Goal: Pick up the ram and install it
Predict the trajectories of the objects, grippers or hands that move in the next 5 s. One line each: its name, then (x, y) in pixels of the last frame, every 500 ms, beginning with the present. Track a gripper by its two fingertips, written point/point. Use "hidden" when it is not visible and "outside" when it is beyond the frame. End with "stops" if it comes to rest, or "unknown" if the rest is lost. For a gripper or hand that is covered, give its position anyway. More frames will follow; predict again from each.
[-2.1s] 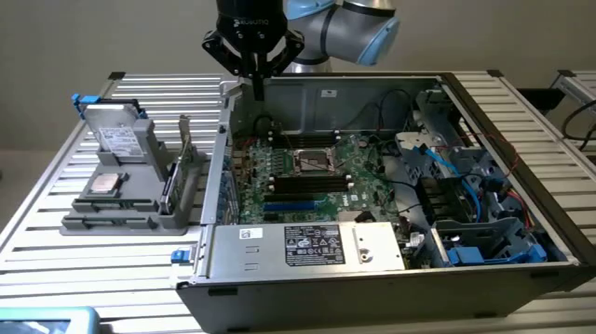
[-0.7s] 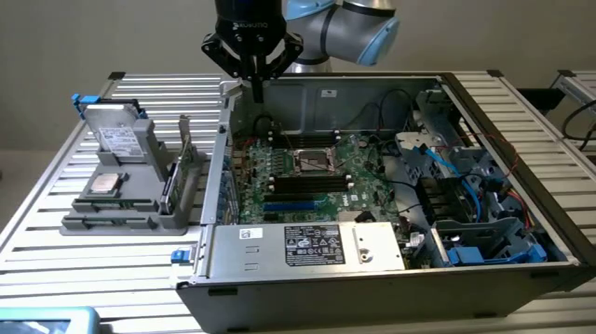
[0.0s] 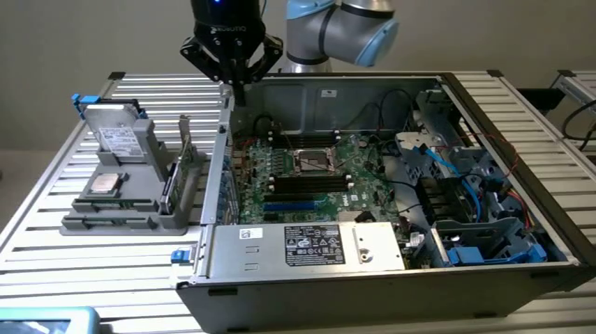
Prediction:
gripper: (240, 104)/(240, 104) (224, 105)/(224, 105) (211, 108)/(211, 108) (198, 111)/(198, 111) (188, 119)/(187, 119) (176, 127)/(175, 127) (162, 133)/(161, 133) (147, 137)/(146, 137) (131, 140)/(131, 140) (116, 143)/(116, 142) (105, 145)/(104, 145)

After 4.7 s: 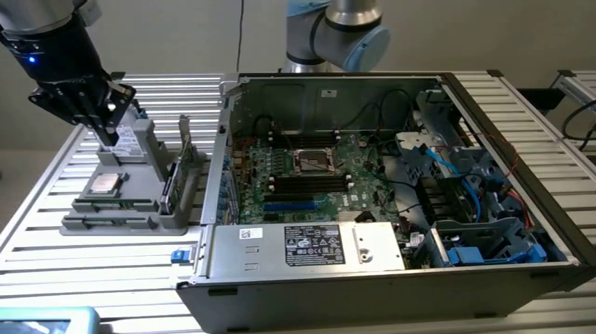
gripper: (111, 143)/(111, 143) (101, 146)/(100, 146) (92, 148)/(92, 148) (91, 148)/(90, 148) stops

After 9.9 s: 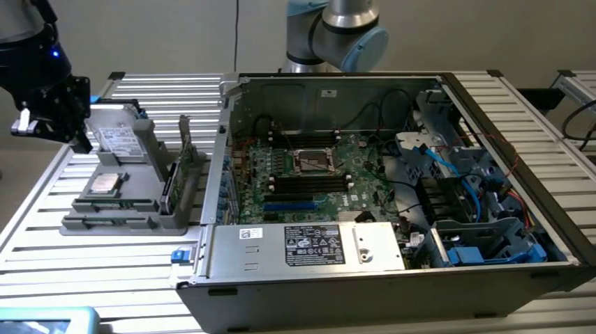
gripper: (84, 152)/(84, 152) (84, 152)/(84, 152) (85, 150)/(83, 154) (87, 149)/(81, 159) (86, 159)/(79, 169) (88, 165)/(81, 176) (91, 170)/(85, 181) (93, 176)/(87, 187) (95, 181)/(89, 192) (98, 187)/(92, 198) (101, 191)/(94, 204)

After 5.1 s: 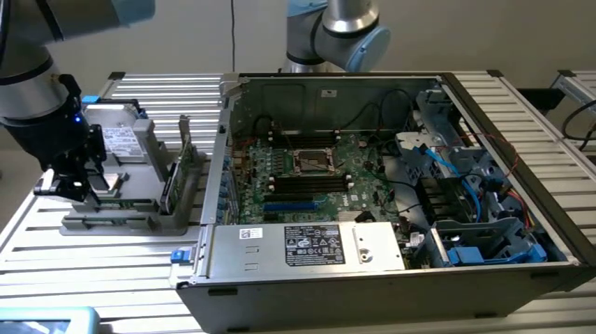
gripper: (102, 191)/(94, 206) (105, 195)/(97, 210) (107, 199)/(100, 214) (110, 201)/(103, 216) (112, 205)/(105, 219) (114, 209)/(107, 224) (116, 212)/(110, 227) (117, 213)/(111, 228) (118, 213)/(112, 228) (118, 214)/(112, 228) (117, 219)/(115, 224)

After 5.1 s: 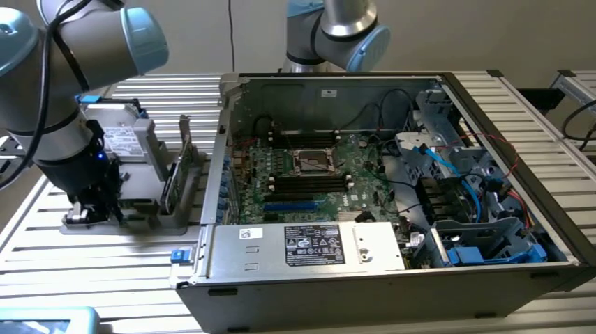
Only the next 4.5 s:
green RAM stick: (110, 221) (104, 213) (98, 205) (91, 197) (90, 190) (90, 183) (90, 173) (92, 163) (95, 152) (97, 141)
gripper: (116, 220)/(115, 223) (111, 213)/(110, 215) (105, 205)/(104, 207) (100, 197)/(99, 199) (100, 190)/(99, 192) (102, 182)/(101, 184) (104, 174)/(103, 176) (105, 164)/(104, 166) (107, 154)/(106, 156) (112, 142)/(110, 144)

